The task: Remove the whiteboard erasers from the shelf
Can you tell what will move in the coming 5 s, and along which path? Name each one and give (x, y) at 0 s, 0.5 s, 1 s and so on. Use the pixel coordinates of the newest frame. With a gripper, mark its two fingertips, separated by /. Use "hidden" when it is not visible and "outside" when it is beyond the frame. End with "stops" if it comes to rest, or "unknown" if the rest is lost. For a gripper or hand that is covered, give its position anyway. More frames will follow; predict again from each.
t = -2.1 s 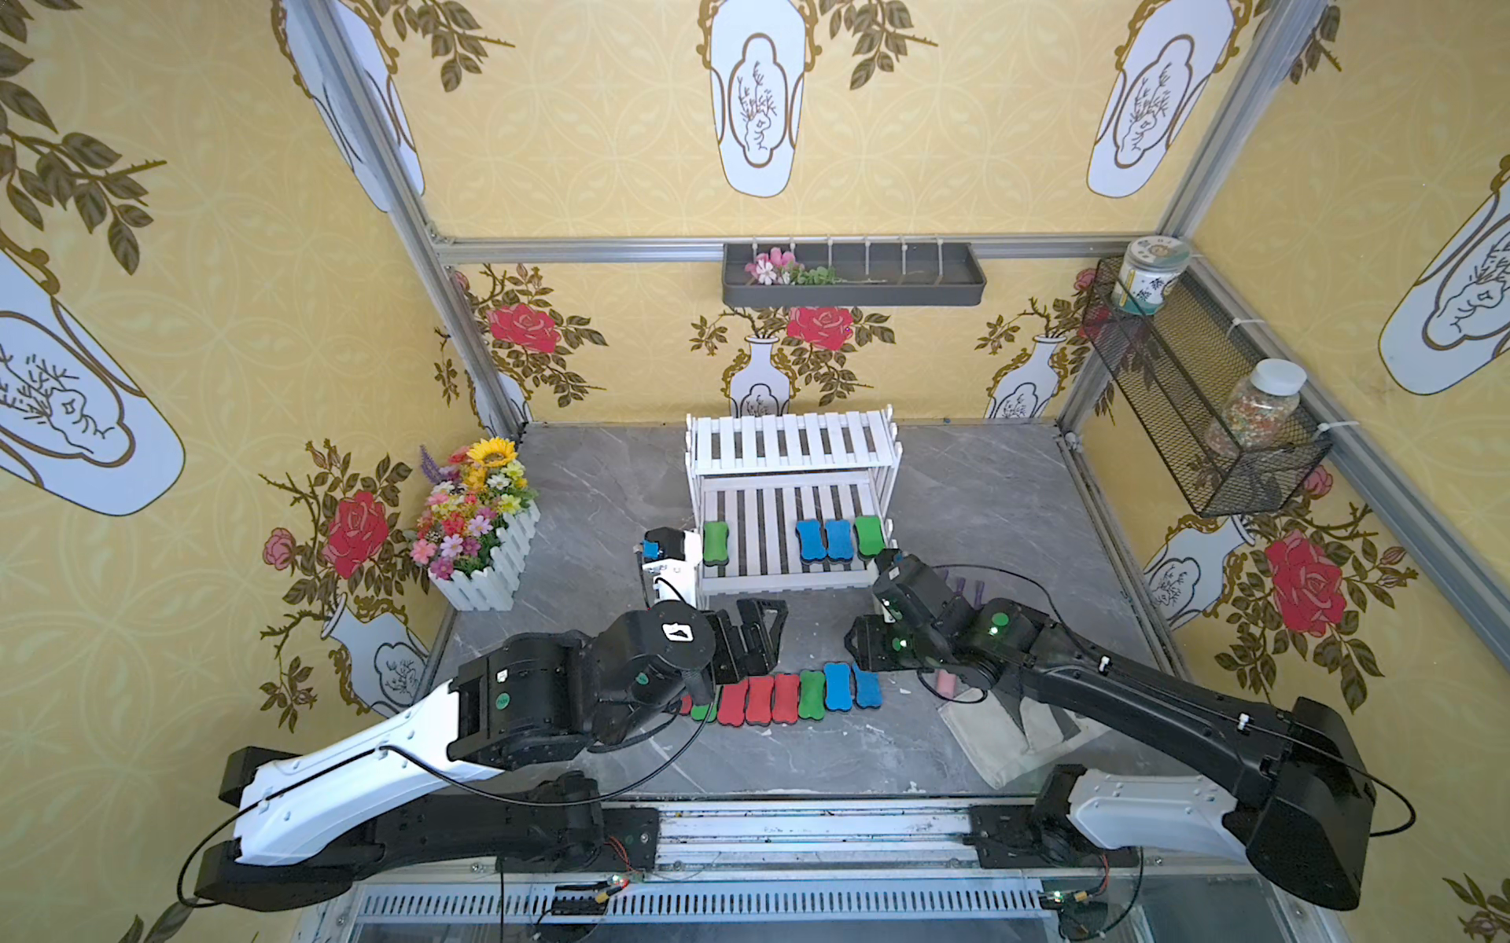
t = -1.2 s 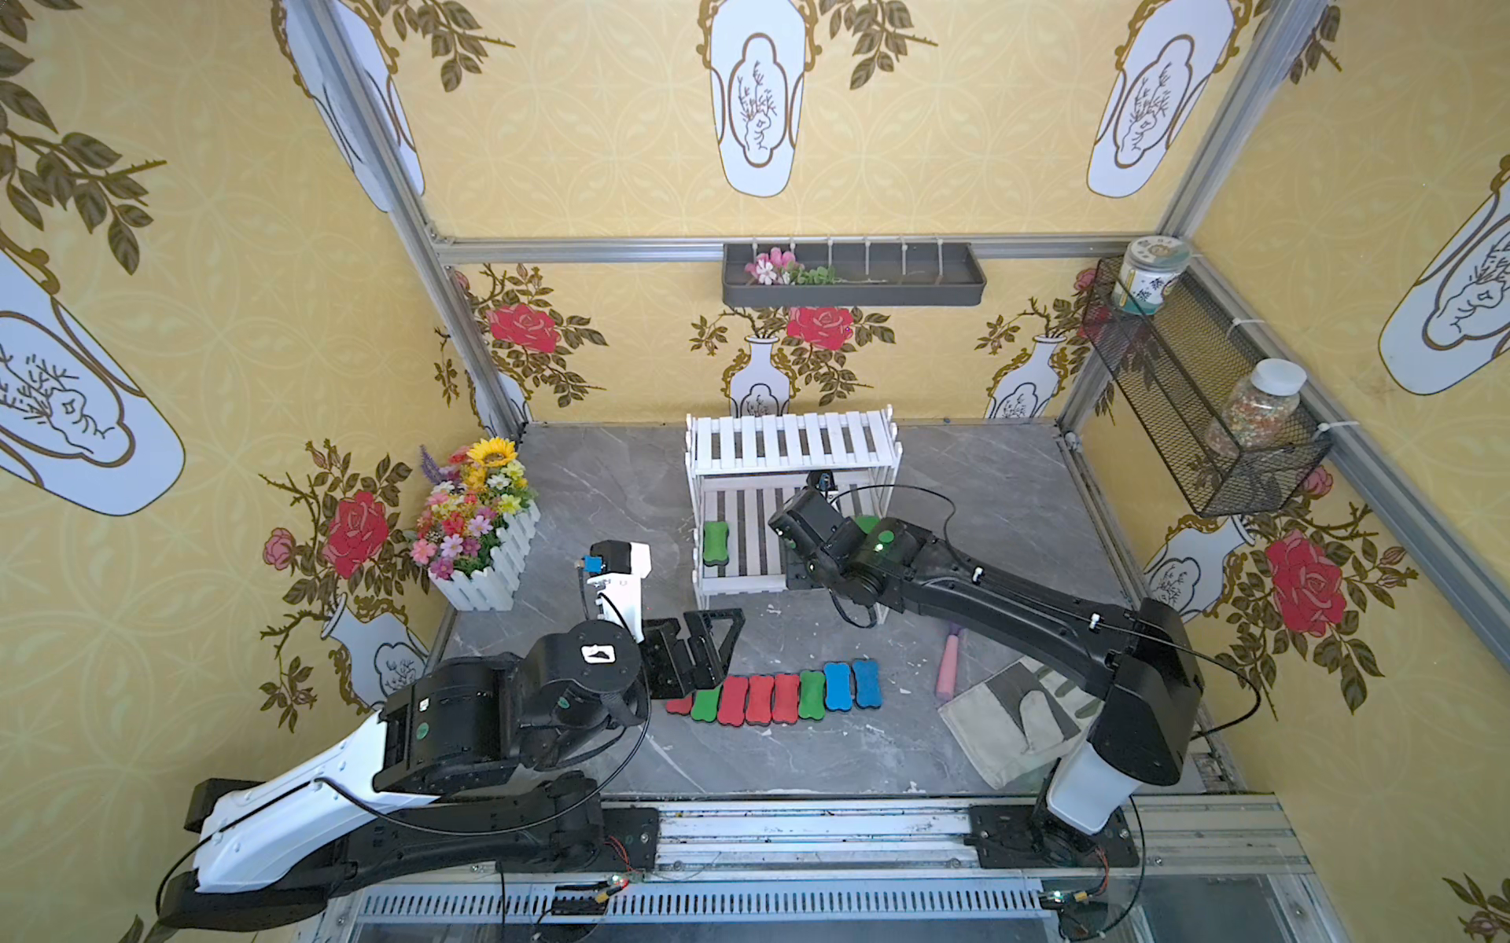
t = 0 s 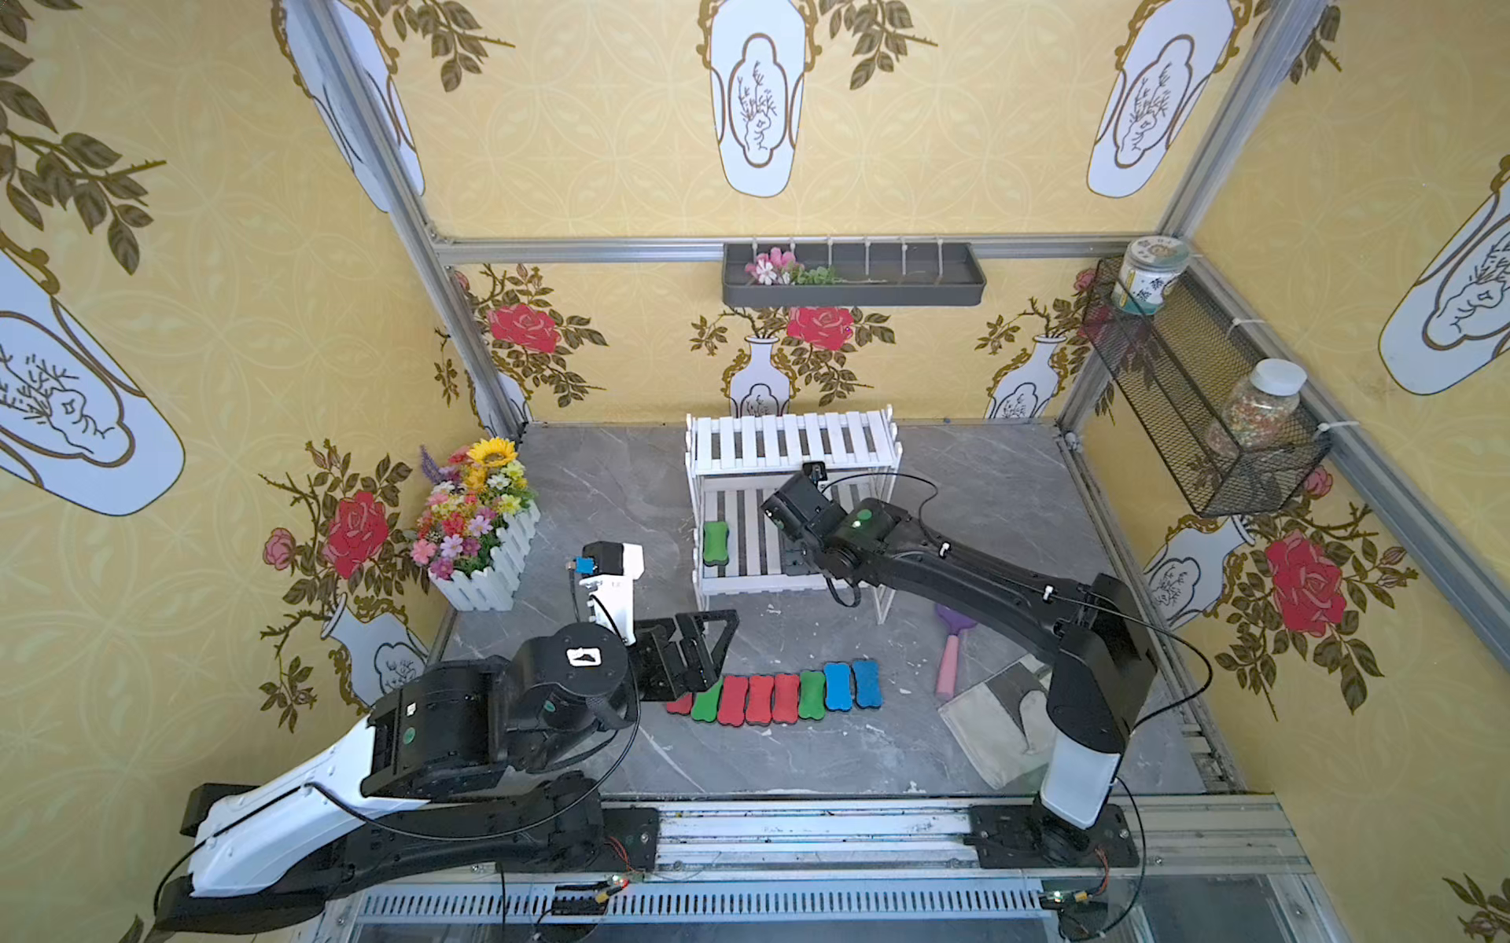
robot's right gripper: (796, 545)/(824, 542) (798, 544)/(821, 541) (793, 545)/(815, 542) (783, 541)/(805, 539) (809, 603)/(831, 599) (893, 677)/(915, 677) (886, 679)/(907, 680) (884, 684)/(905, 683) (870, 683)/(891, 681) (856, 678)/(884, 673) (890, 670)/(914, 669)

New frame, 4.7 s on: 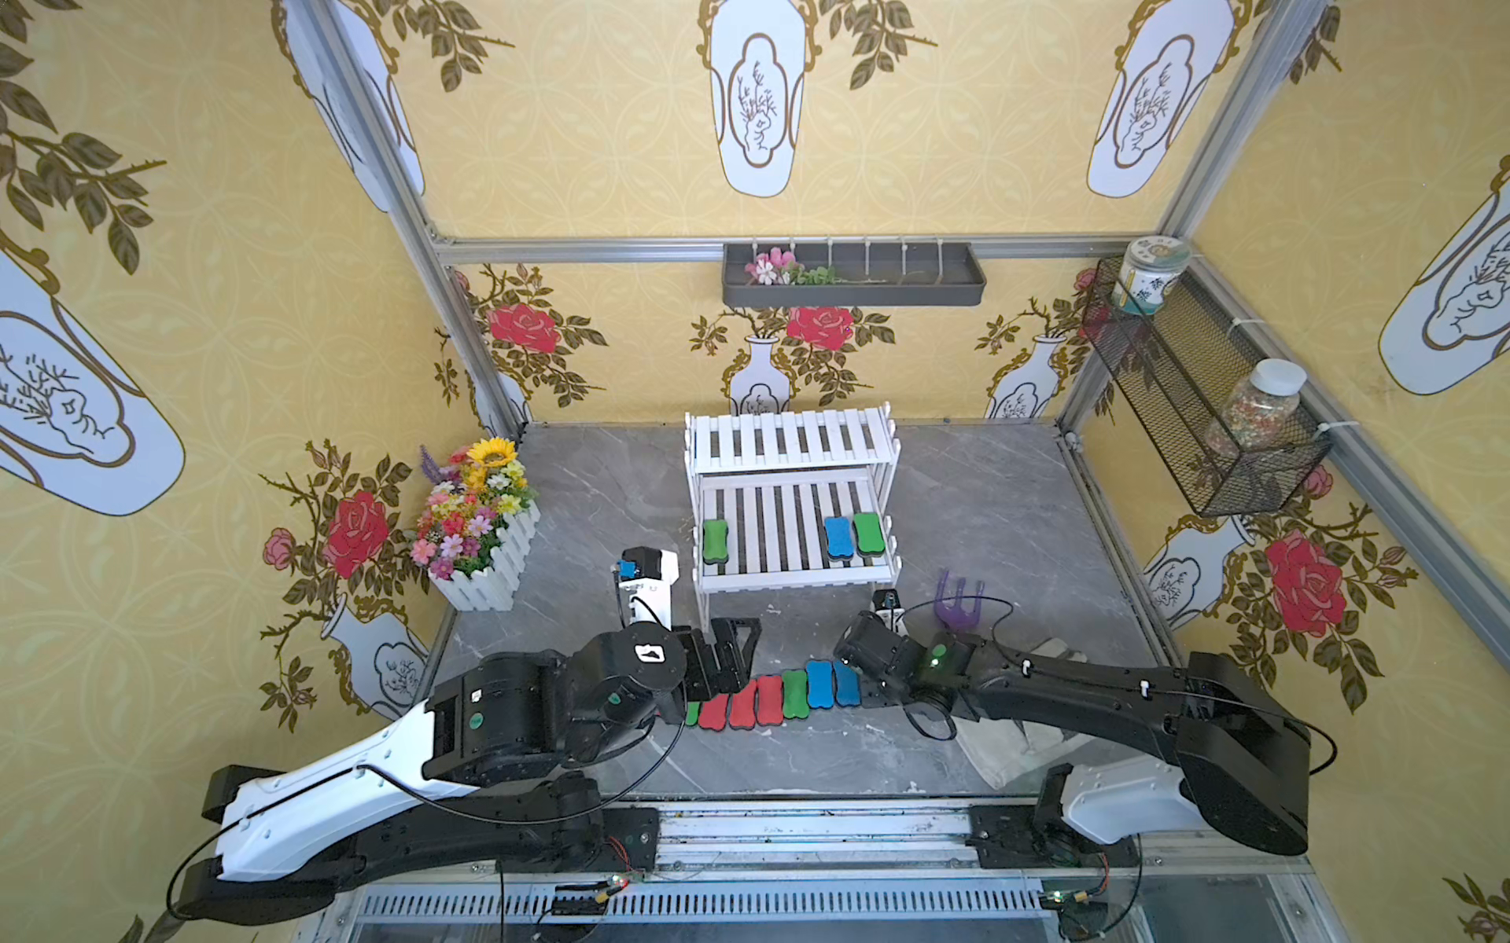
robot's right gripper: (866, 674)/(892, 671) (891, 676)/(914, 675) (878, 660)/(906, 660) (838, 583)/(873, 582) (812, 552)/(844, 549) (820, 543)/(851, 541) stops

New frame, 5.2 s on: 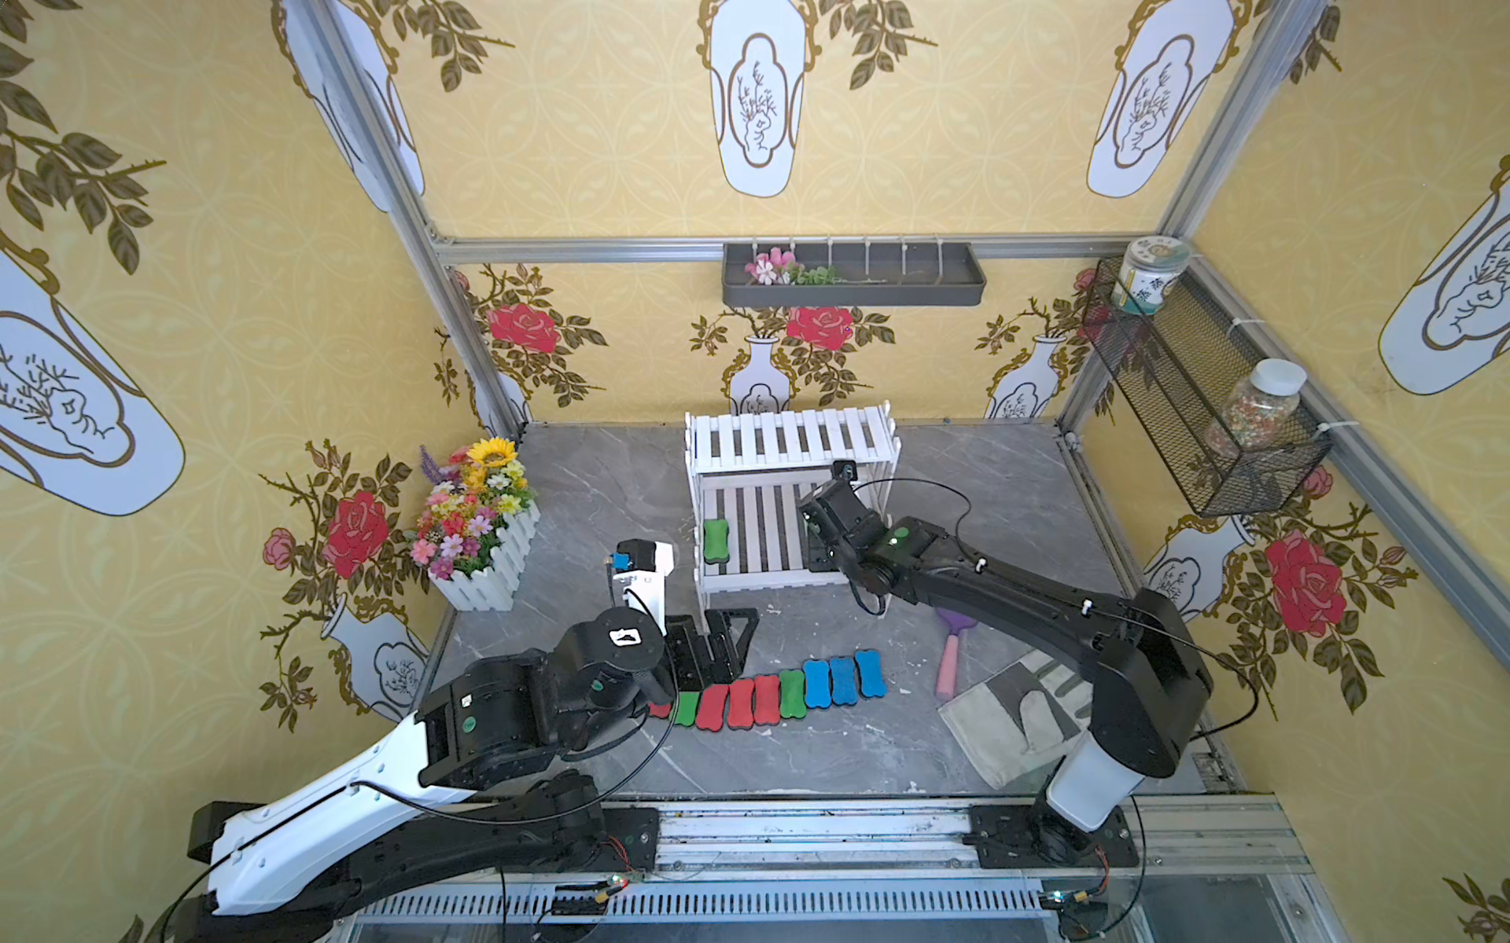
blue eraser 2: hidden (859, 582) hidden hidden hidden (898, 670) (891, 668) stops
robot's left gripper: (694, 620)/(757, 616) (691, 621)/(754, 615) (694, 623)/(757, 618) (699, 623)/(762, 618) (703, 621)/(766, 616) (705, 620)/(768, 615) (706, 619)/(770, 613) (692, 616)/(756, 609) (641, 611)/(699, 596) stops
robot's right gripper: (818, 535)/(841, 534) (837, 574)/(861, 573) (902, 666)/(925, 666) (891, 665)/(914, 666) (889, 657)/(919, 658) (921, 664)/(943, 666) (900, 668)/(922, 670) (858, 626)/(893, 627) (728, 569)/(770, 563) (707, 546)/(751, 542) (722, 541)/(754, 538)

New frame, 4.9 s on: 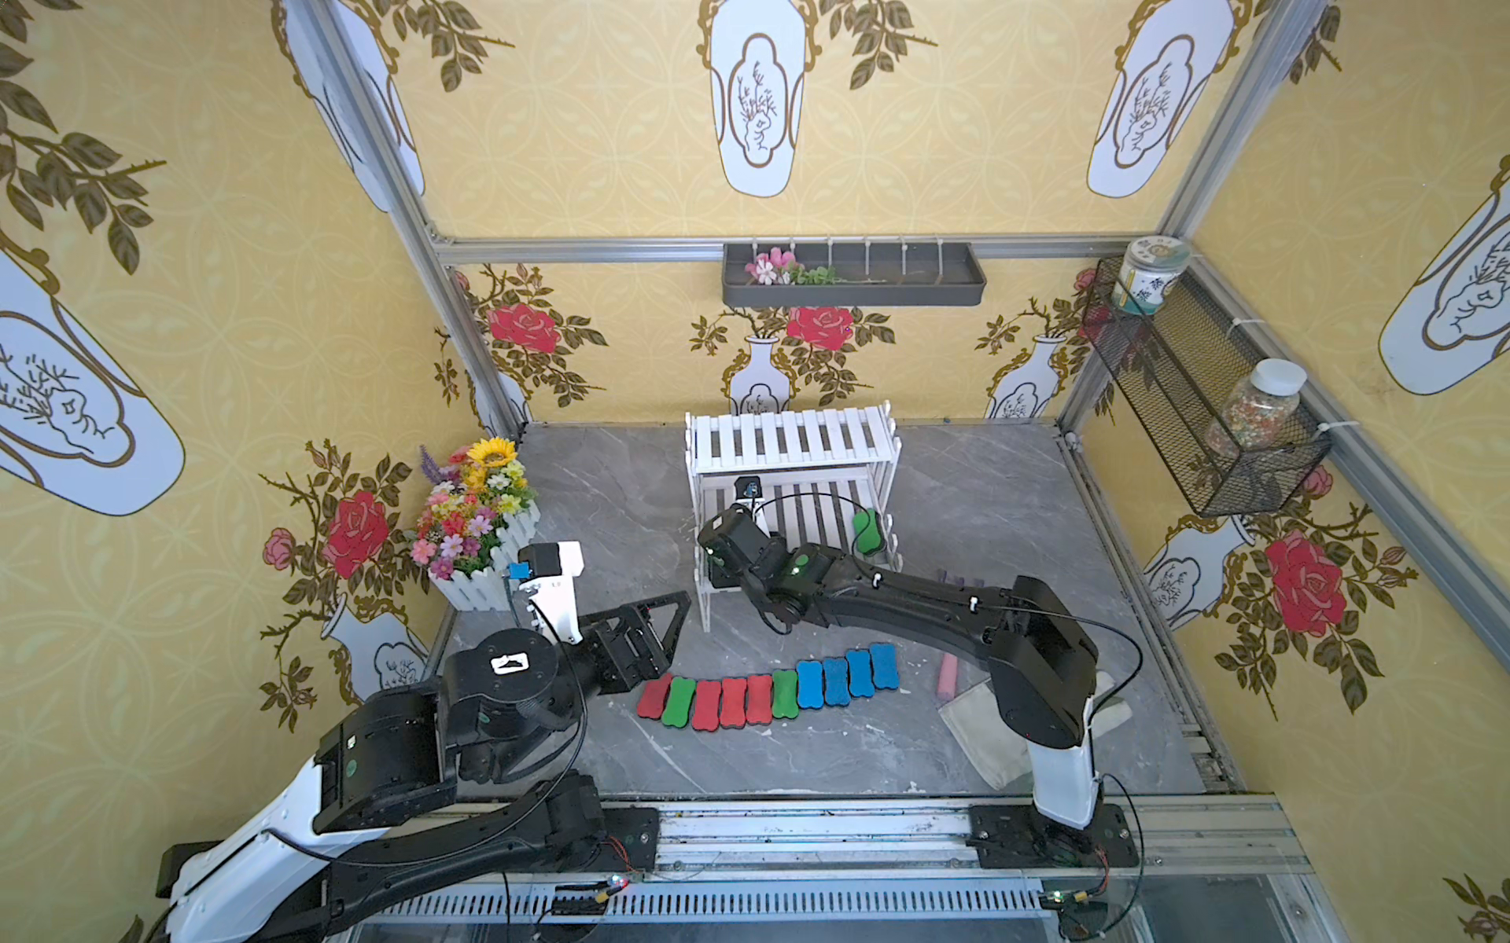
robot's right gripper: (716, 542)/(750, 539) (728, 539)/(765, 536) (718, 534)/(760, 529) (719, 538)/(760, 533) (717, 535)/(761, 529) (716, 539)/(757, 533) (718, 530)/(761, 523) (720, 540)/(758, 533) (726, 541)/(752, 535) (726, 546)/(752, 540) (811, 660)/(838, 653)

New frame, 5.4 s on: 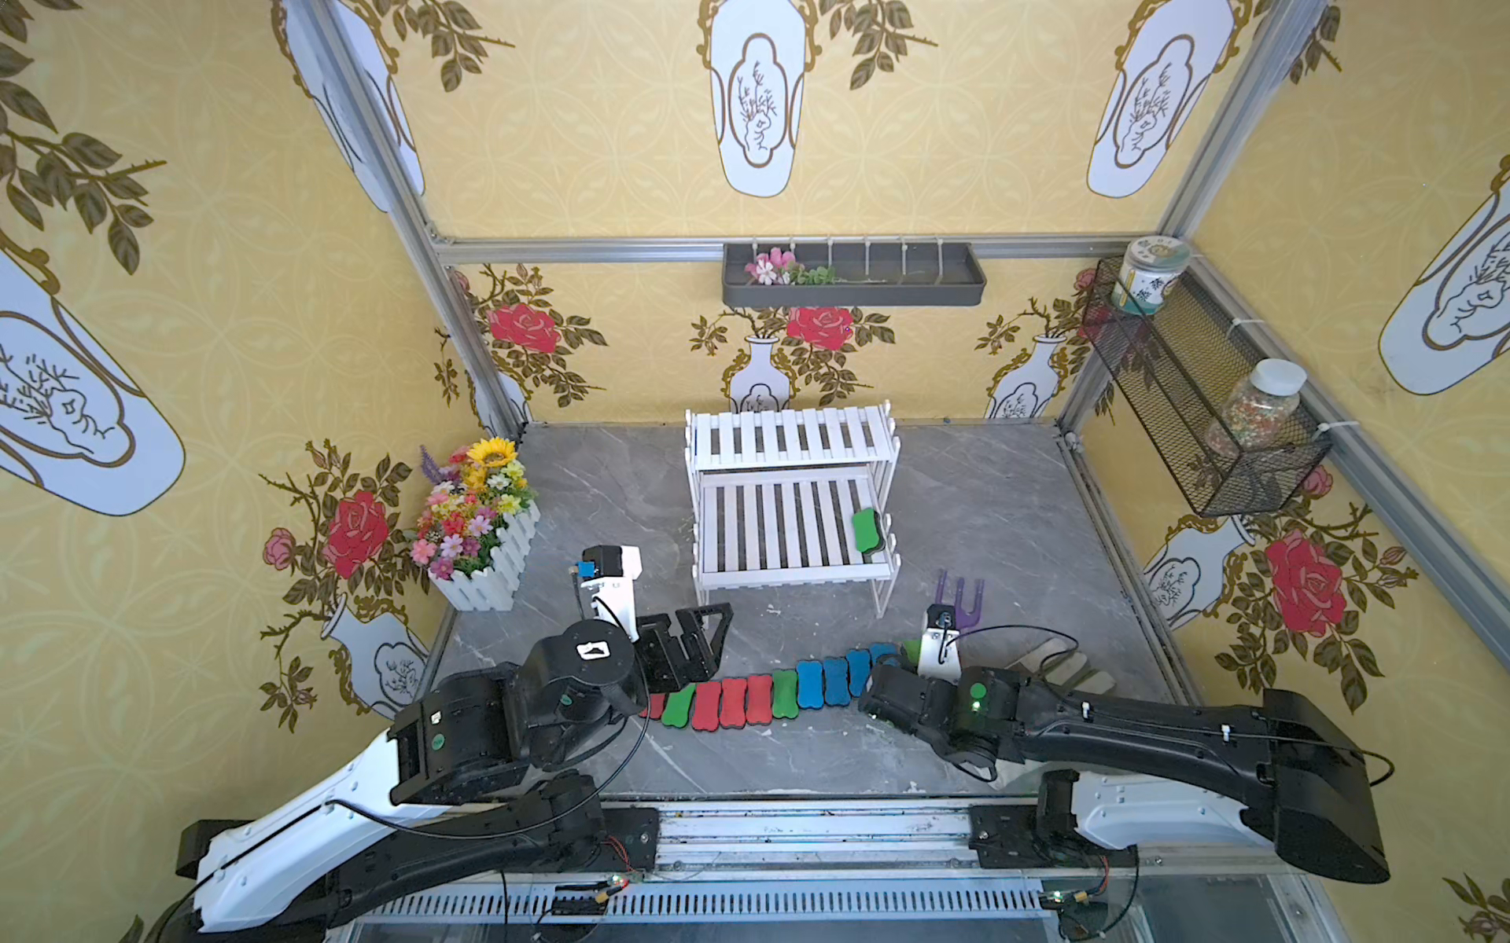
robot's left gripper: (670, 618)/(731, 610) (676, 617)/(738, 609) (681, 613)/(742, 605) (686, 613)/(748, 605) (755, 610)/(811, 610) (836, 574)/(888, 576) (854, 541)/(896, 540) (845, 540)/(885, 538) (793, 546)/(856, 537) (723, 540)/(785, 529) (705, 552)/(764, 545)
robot's right gripper: (907, 673)/(934, 676) (903, 673)/(927, 677) (902, 676)/(929, 680) (897, 665)/(932, 671) (905, 634)/(940, 643) (932, 642)/(968, 653) (941, 645)/(976, 655) (945, 646)/(979, 657) (883, 590)/(924, 591) (833, 557)/(874, 548) (844, 545)/(879, 536)

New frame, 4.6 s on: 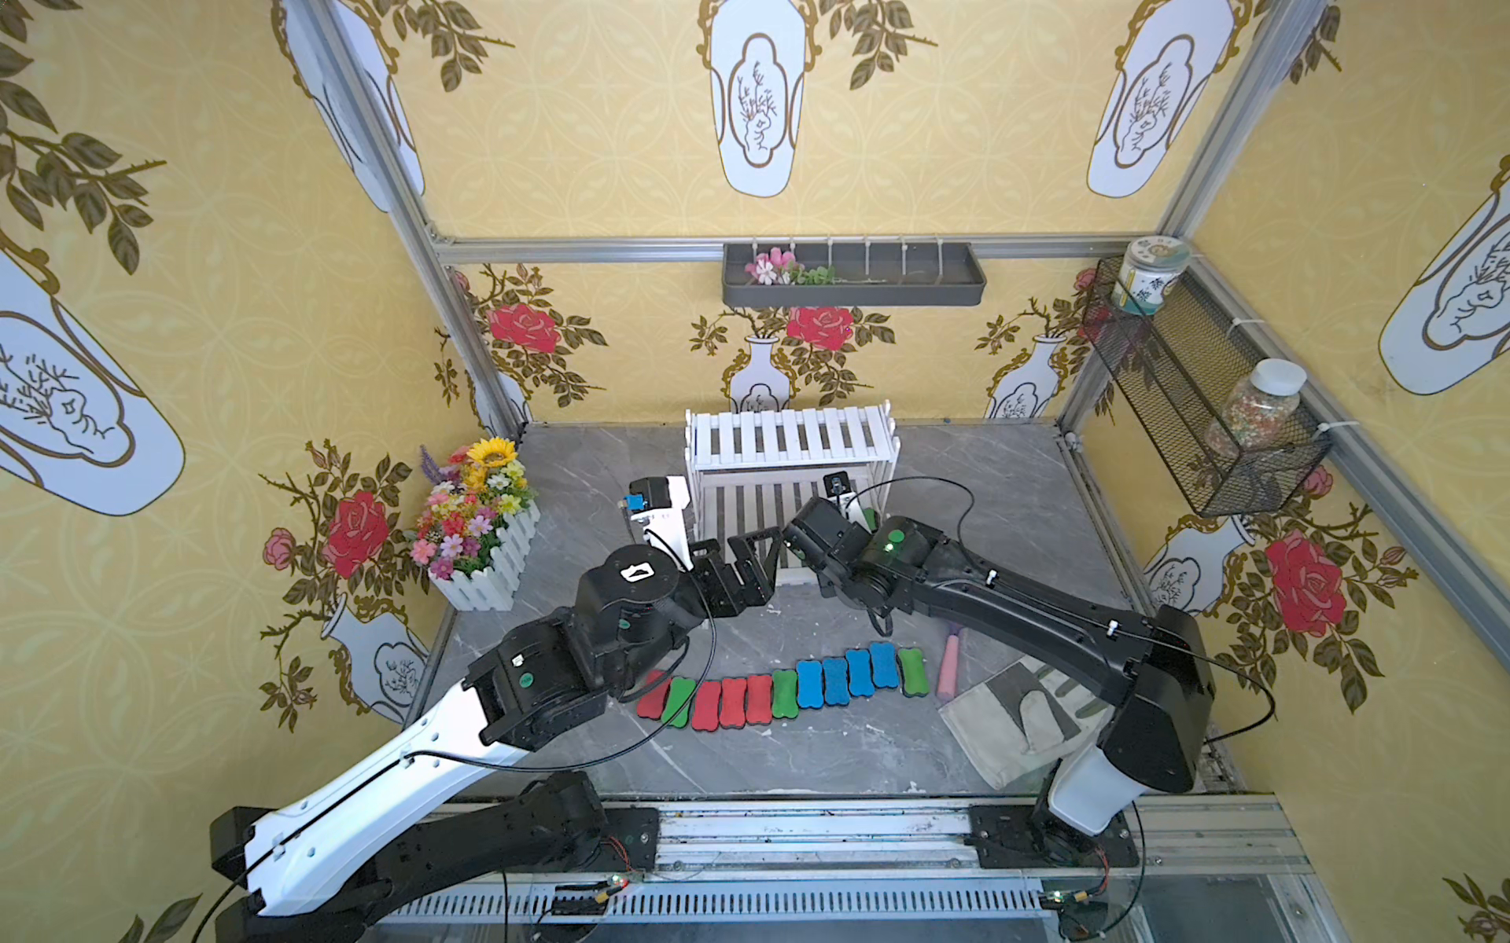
green eraser 2: (866, 530) hidden hidden hidden hidden (821, 613) (823, 712) (840, 737) (832, 742) stops
robot's left gripper: (719, 543)/(780, 533) (703, 554)/(762, 548) (707, 557)/(766, 552) (710, 559)/(769, 553) (707, 560)/(766, 554) (693, 559)/(752, 551) stops
robot's right gripper: (833, 555)/(872, 545) (848, 543)/(881, 534) (858, 539)/(885, 533) (870, 533)/(872, 533) (858, 524)/(861, 524) (839, 585)/(841, 585) (839, 730)/(841, 730) (852, 750)/(854, 751) (848, 759)/(850, 759) (833, 756)/(846, 759) (825, 729)/(870, 735)

